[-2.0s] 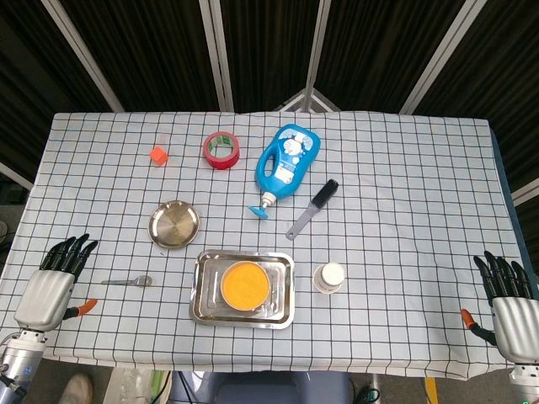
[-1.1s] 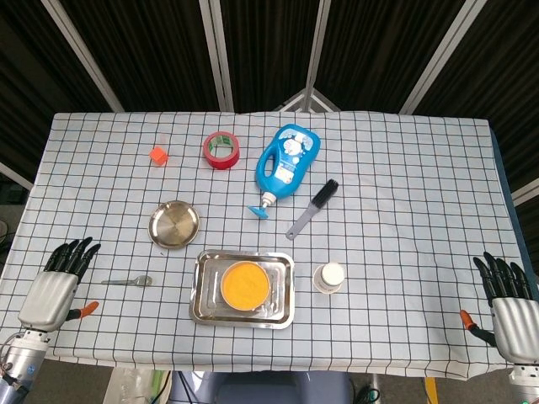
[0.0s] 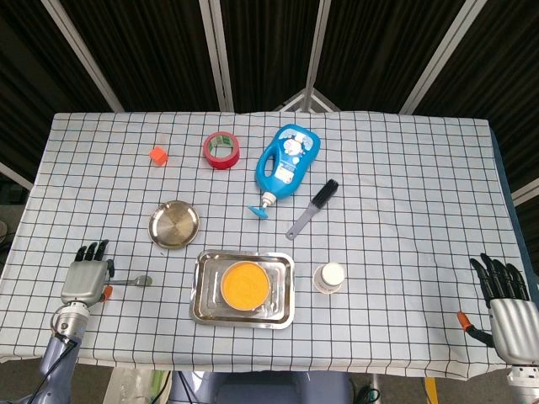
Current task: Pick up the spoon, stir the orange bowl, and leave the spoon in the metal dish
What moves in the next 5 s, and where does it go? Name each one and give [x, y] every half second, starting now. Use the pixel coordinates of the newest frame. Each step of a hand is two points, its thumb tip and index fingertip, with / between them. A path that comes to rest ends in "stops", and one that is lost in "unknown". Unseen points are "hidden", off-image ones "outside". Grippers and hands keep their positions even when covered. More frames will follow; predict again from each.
metal spoon: [130, 281] [130, 281] [130, 281] [130, 283] [134, 279] [157, 269] [197, 265] [225, 271] stops
left robot hand: [110, 288]/[112, 275] [115, 285]/[117, 274] [118, 287]/[119, 278] [118, 286]/[120, 279] [123, 283]/[124, 276] [147, 271]/[150, 264] [187, 265]/[191, 256] [210, 270]/[215, 253] [206, 271]/[212, 247] [170, 277]/[175, 238] [141, 277]/[145, 233]

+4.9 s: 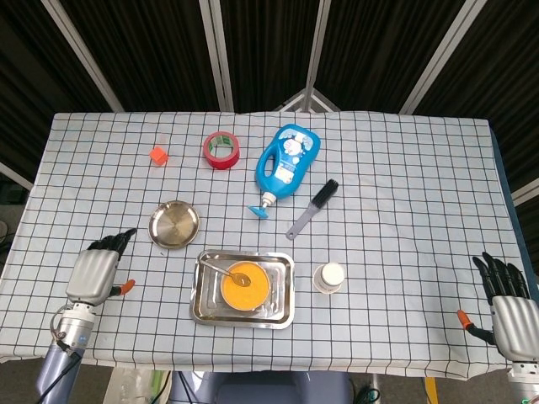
metal spoon: [228, 273] [228, 273] [228, 273] [228, 273] [228, 273] [228, 273] [228, 273] [228, 273] [227, 273] [231, 267] [234, 257]
left robot hand: [133, 281]/[136, 229] [164, 266]/[170, 243] [203, 267]/[212, 253] [217, 270]/[226, 257] [219, 271]/[227, 260] [220, 271]/[227, 262] [220, 271]/[227, 262] [220, 271]/[228, 263] [220, 270]/[228, 261] [225, 265]/[236, 252] [236, 262]/[247, 251]

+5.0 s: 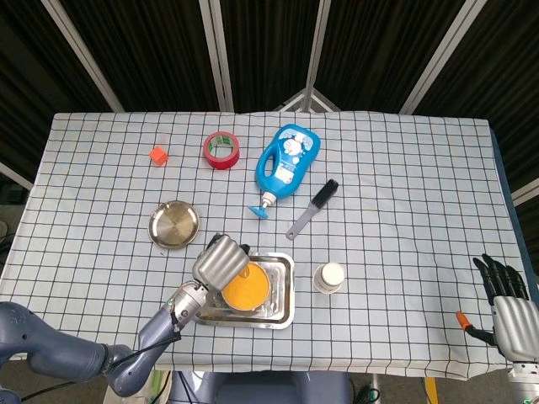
metal spoon: [234, 257] [239, 260] [240, 261] [235, 259] [246, 272] [246, 274] [239, 265] [243, 271] [245, 270] [243, 271] [245, 275]
left robot hand: [237, 262]/[248, 251] [242, 265]/[255, 257] [243, 265]/[256, 260] [238, 263]/[252, 258] [252, 277]/[265, 274] [253, 279]/[268, 275] [243, 268]/[257, 263] [248, 276]/[262, 272] [252, 275]/[267, 271] [251, 275]/[266, 272] [254, 279]/[269, 276]

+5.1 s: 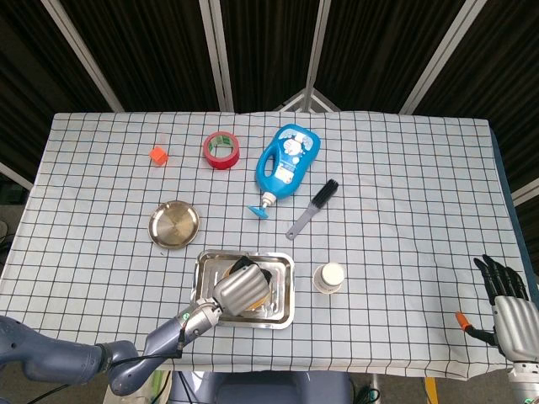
metal spoon: [246, 276] [239, 267] [242, 270] [242, 274] [241, 274] [240, 273] [238, 269] [239, 272] [239, 271] [239, 263] [239, 261]
left robot hand: [254, 280]/[269, 277] [243, 271]/[257, 267] [248, 274]/[263, 271] [248, 279]/[262, 275] [247, 279]/[261, 277] [244, 277]/[259, 274] [241, 272]/[255, 268] [241, 273]/[256, 270] [240, 273]/[254, 269] [240, 265]/[254, 260] [242, 265]/[256, 260]

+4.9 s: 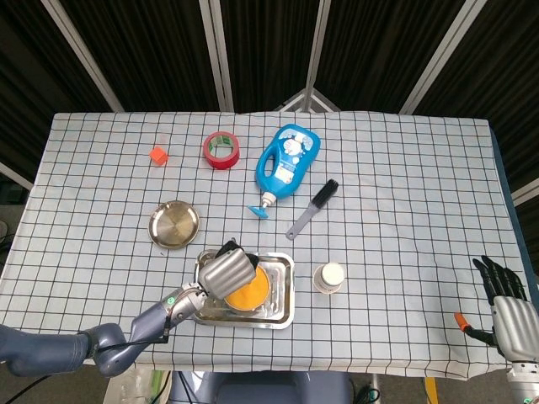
metal spoon: [240, 262] [235, 257] [238, 265] [239, 274] [238, 270] [240, 269] [237, 262] [221, 237] [192, 221] [173, 211] [177, 207]
left robot hand: [243, 266]/[257, 262] [237, 260]/[252, 255] [242, 268]/[256, 263] [245, 278]/[259, 274] [242, 274]/[257, 270] [244, 273]/[258, 269] [241, 265]/[255, 261] [224, 239]/[237, 231] [192, 224]/[204, 215] [168, 216]/[178, 207] [162, 218]/[170, 206]

